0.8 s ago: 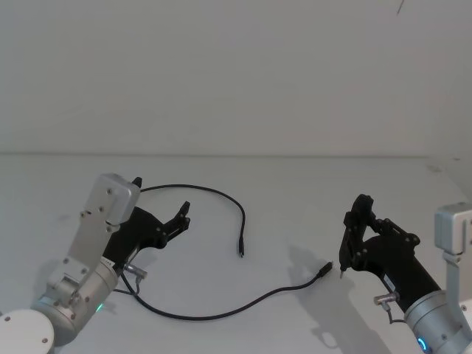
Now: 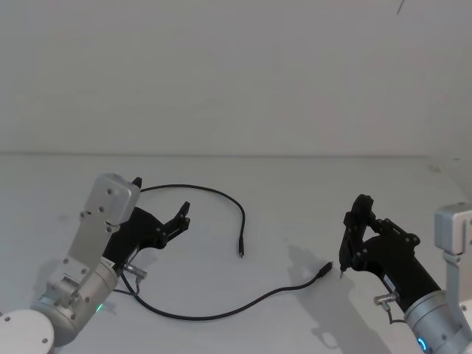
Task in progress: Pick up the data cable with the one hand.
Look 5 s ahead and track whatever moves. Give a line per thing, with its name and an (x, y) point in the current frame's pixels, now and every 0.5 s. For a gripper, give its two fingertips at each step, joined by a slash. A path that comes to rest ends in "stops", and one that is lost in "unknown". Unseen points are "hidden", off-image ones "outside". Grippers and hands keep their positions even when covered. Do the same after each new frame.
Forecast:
robot's left gripper: (142, 180)/(188, 206) (142, 180)/(188, 206) (149, 184)/(194, 211) (169, 195)/(209, 228) (199, 218)/(230, 258) (238, 251)/(263, 294) (250, 265)/(278, 303) (253, 274)/(283, 310) (260, 282)/(290, 317) (274, 282)/(307, 317) (282, 286)/(314, 319)

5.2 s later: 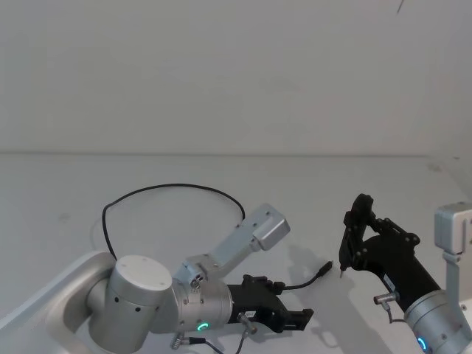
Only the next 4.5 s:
black test pen: (354, 232) (354, 232) (355, 230) (364, 214) (371, 200) (377, 188) (380, 180) (373, 187) (369, 190) (366, 193)
robot's left gripper: (286, 289)/(313, 317) (294, 297)/(305, 309) (297, 302)/(299, 304) (295, 298)/(297, 300) (290, 285)/(292, 288) (289, 280)/(291, 283) stops
robot's right gripper: (350, 215)/(364, 212) (350, 215)/(364, 212) (350, 215)/(365, 212) (361, 195)/(375, 192) (378, 172)/(392, 169) (388, 157)/(401, 155) (383, 155)/(396, 154) (373, 163)/(385, 161) (366, 169)/(378, 167) (365, 170)/(377, 168)

